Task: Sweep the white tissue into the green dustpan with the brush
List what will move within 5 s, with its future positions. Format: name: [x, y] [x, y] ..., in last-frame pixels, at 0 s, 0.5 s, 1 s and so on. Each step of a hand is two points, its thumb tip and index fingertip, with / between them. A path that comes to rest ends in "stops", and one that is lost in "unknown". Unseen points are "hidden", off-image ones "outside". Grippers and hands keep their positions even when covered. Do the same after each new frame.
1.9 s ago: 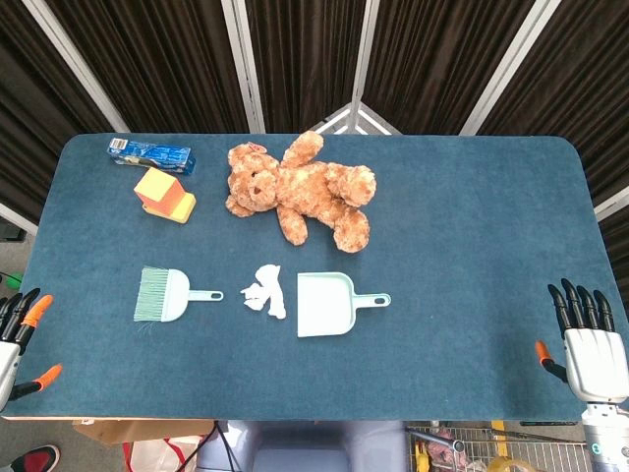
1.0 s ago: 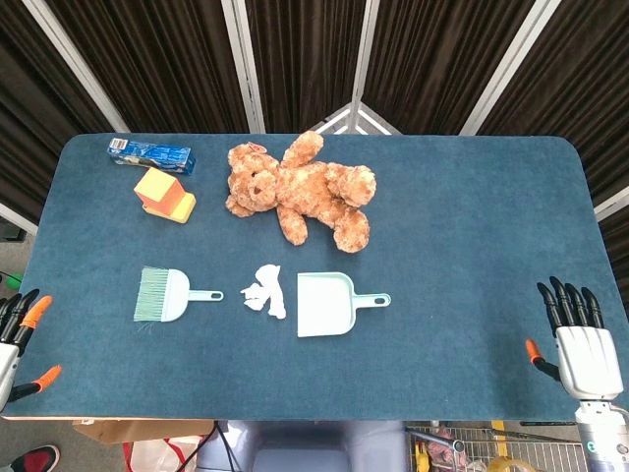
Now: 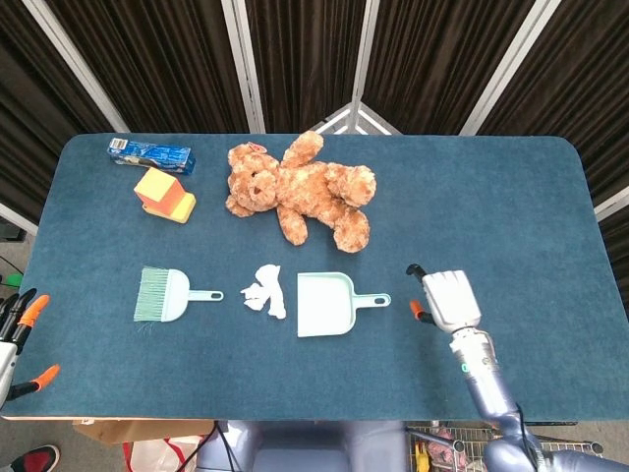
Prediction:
green dustpan: [334, 304] [334, 304] [334, 304] [334, 304] [333, 304] [333, 303] [337, 303] [340, 302] [343, 299] stops
left robot hand: [58, 366]/[47, 296] [59, 368]/[50, 297] [61, 367]/[53, 297] [64, 367]/[55, 297] [66, 367]/[59, 296] [83, 350]/[81, 280] [118, 322]/[123, 269] [161, 304]/[167, 274] [188, 305]/[193, 279] [192, 311]/[198, 283] [199, 313]/[203, 289]
right robot hand: [413, 301]/[408, 270] [383, 311]/[378, 281] [382, 312]/[378, 286] [380, 313]/[377, 289] [376, 312]/[375, 292] [377, 311]/[376, 292] [380, 309]/[378, 292] [383, 308]/[380, 291] [386, 306]/[383, 289] stops

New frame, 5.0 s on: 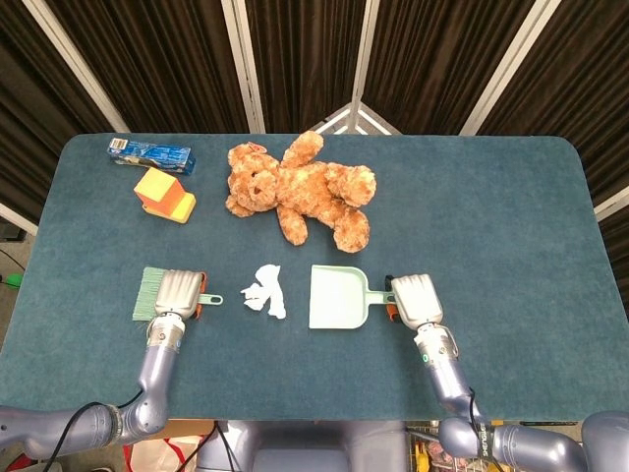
green hand brush: [170, 296] [184, 286] [216, 285] [251, 287] [283, 292] [297, 287] [287, 277] [290, 281] [312, 296] [325, 301] [314, 278]
crumpled white tissue: [266, 291] [266, 291] [266, 291] [270, 291] [290, 291] [311, 289] [311, 289] [312, 290] [326, 299] [333, 306] [332, 308]
left robot hand: [199, 313]/[203, 289] [208, 297]/[210, 277] [237, 295]/[239, 275] [268, 297]/[270, 278] [298, 303]/[300, 286] [306, 301]/[307, 283] [290, 288]/[291, 271] [297, 288]/[300, 272] [322, 306]/[326, 289] [332, 313]/[336, 297] [314, 291]/[316, 275]

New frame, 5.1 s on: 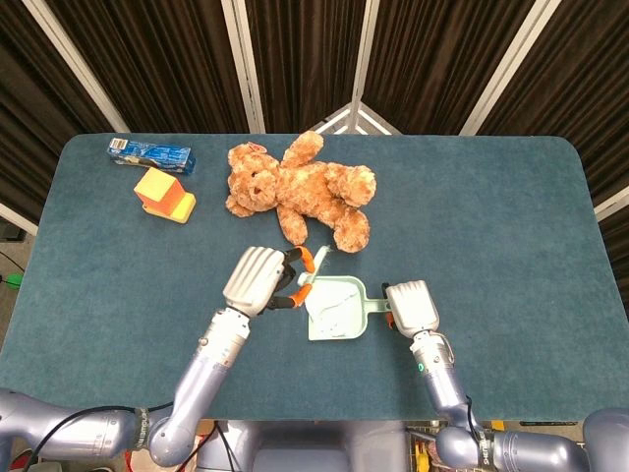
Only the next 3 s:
green hand brush: [311, 272] [255, 263] [207, 262] hidden hidden [155, 299] [166, 303]
left robot hand: [310, 286]/[312, 269] [266, 260]/[270, 252] [214, 261]/[220, 253] [159, 276]/[178, 250] [161, 288]/[188, 237] [157, 288]/[171, 223] [143, 282]/[149, 213]
right robot hand: [389, 314]/[384, 296] [398, 311]/[387, 265] [415, 304]/[405, 258] [419, 304]/[408, 259] [424, 300]/[415, 256] [443, 287]/[437, 241] [460, 279]/[456, 232]

